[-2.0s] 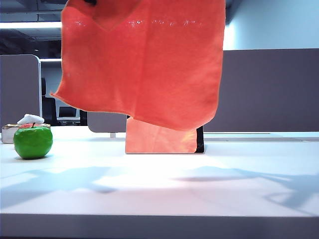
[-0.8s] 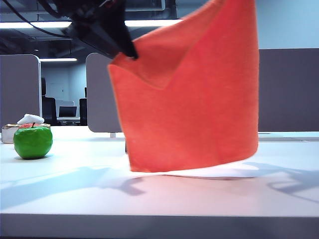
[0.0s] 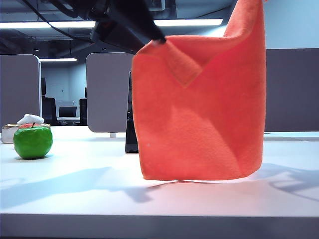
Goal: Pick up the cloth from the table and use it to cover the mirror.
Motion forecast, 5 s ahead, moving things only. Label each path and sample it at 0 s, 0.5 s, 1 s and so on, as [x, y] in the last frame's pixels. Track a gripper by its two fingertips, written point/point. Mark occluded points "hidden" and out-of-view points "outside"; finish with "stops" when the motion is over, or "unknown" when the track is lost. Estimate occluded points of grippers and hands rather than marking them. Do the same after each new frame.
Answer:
orange cloth: [202, 102] [200, 104] [182, 82] [147, 67] [153, 78] [160, 80] [163, 87] [161, 85] [160, 86] [167, 93] [165, 97]
robot's left gripper: [151, 57]/[163, 44] [155, 53]/[162, 45] [145, 36]/[146, 35] [102, 18]/[103, 17] [112, 39]/[113, 38] [119, 38]/[120, 38] [121, 51]/[122, 50] [119, 50]/[120, 50] [123, 49]/[124, 49] [124, 66]/[125, 66] [122, 74]/[124, 74]
robot's right gripper: outside outside outside [209, 8]/[210, 8] [209, 28]/[209, 28] [219, 37]/[219, 37] [217, 40]/[218, 39] [213, 40]/[213, 40] [211, 47]/[211, 47] [211, 47]/[211, 47] [209, 68]/[209, 68]

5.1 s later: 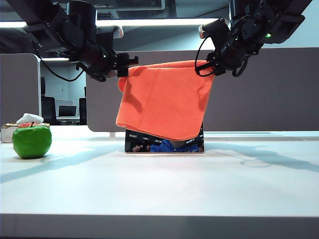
robot's left gripper: [118, 74]/[127, 74] [113, 75]/[128, 75] [104, 72]/[118, 72] [106, 50]/[118, 49] [118, 64]/[130, 62] [130, 65]/[140, 61] [124, 66]/[135, 66] [124, 73]/[133, 76] [121, 56]/[124, 57] [115, 83]/[121, 84] [123, 80]/[129, 80]
robot's right gripper: [209, 70]/[210, 70] [207, 81]/[214, 78] [206, 83]/[215, 80] [208, 85]/[216, 81] [205, 93]/[214, 90] [213, 94]/[223, 89] [208, 93]/[219, 89] [209, 77]/[220, 73] [203, 78]/[214, 75] [201, 46]/[210, 43] [220, 64]/[229, 60]

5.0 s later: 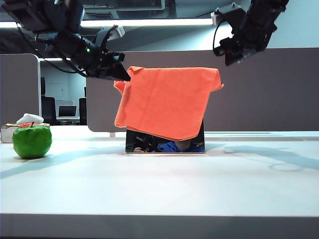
robot's left gripper: [122, 82]/[129, 82] [120, 78]/[129, 78] [117, 91]/[128, 91] [119, 95]/[125, 96] [124, 98]/[129, 97] [124, 97]/[132, 96] [125, 98]/[125, 98] [123, 104]/[124, 104] [121, 103]/[122, 103] [110, 67]/[116, 68] [112, 59]/[117, 63]
robot's right gripper: [217, 60]/[226, 57] [219, 55]/[235, 49] [220, 50]/[236, 45] [185, 26]/[195, 26] [172, 20]/[181, 21] [174, 23]/[183, 24] [174, 24]/[183, 25] [174, 26]/[183, 26] stops

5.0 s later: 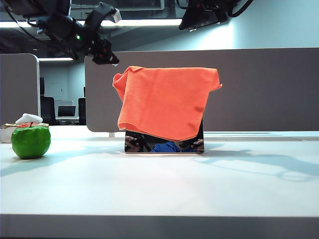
robot's left gripper: [112, 58]/[117, 62] [114, 68]/[119, 76] [118, 57]/[123, 66] [122, 58]/[127, 66] [122, 65]/[128, 72] [123, 61]/[128, 67] [123, 65]/[127, 71] [116, 61]/[122, 62] stops
robot's right gripper: [175, 27]/[183, 27] [175, 31]/[184, 31] [175, 32]/[184, 32] [176, 33]/[184, 34] [176, 33]/[184, 34] [176, 34]/[184, 34] [176, 35]/[185, 36] [215, 49]/[226, 50] [214, 63]/[224, 67] [207, 67]/[214, 68] [205, 71]/[212, 71]

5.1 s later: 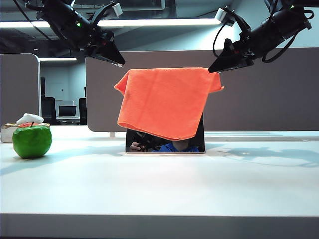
robot's left gripper: [118, 63]/[124, 63] [117, 65]/[123, 65] [117, 66]/[123, 66] [118, 66]/[124, 66] [118, 67]/[124, 67] [118, 69]/[123, 68] [118, 69]/[123, 69] [118, 69]/[123, 69] [118, 69]/[123, 69] [118, 72]/[124, 71] [117, 92]/[123, 92]
robot's right gripper: [204, 71]/[211, 71] [202, 67]/[210, 67] [204, 71]/[213, 72] [202, 80]/[210, 81] [200, 83]/[208, 84] [199, 86]/[203, 87] [202, 87]/[202, 87] [209, 91]/[209, 91] [215, 90]/[215, 90] [216, 84]/[216, 84] [216, 86]/[217, 86]

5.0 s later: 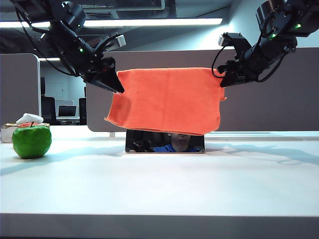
robot's left gripper: [118, 91]/[123, 90] [107, 93]/[115, 95] [112, 90]/[119, 91] [115, 98]/[120, 98] [109, 97]/[115, 98] [113, 100]/[119, 101] [117, 103]/[118, 103] [116, 111]/[117, 111] [116, 113]/[117, 112] [113, 116]/[114, 116] [113, 116]/[114, 116]
robot's right gripper: [216, 86]/[217, 86] [216, 87]/[216, 87] [216, 87]/[216, 87] [216, 87]/[216, 87] [216, 87]/[216, 87] [216, 87]/[216, 87] [216, 87]/[216, 87] [217, 89]/[217, 89] [217, 92]/[217, 92] [218, 97]/[219, 97] [220, 92]/[220, 92]

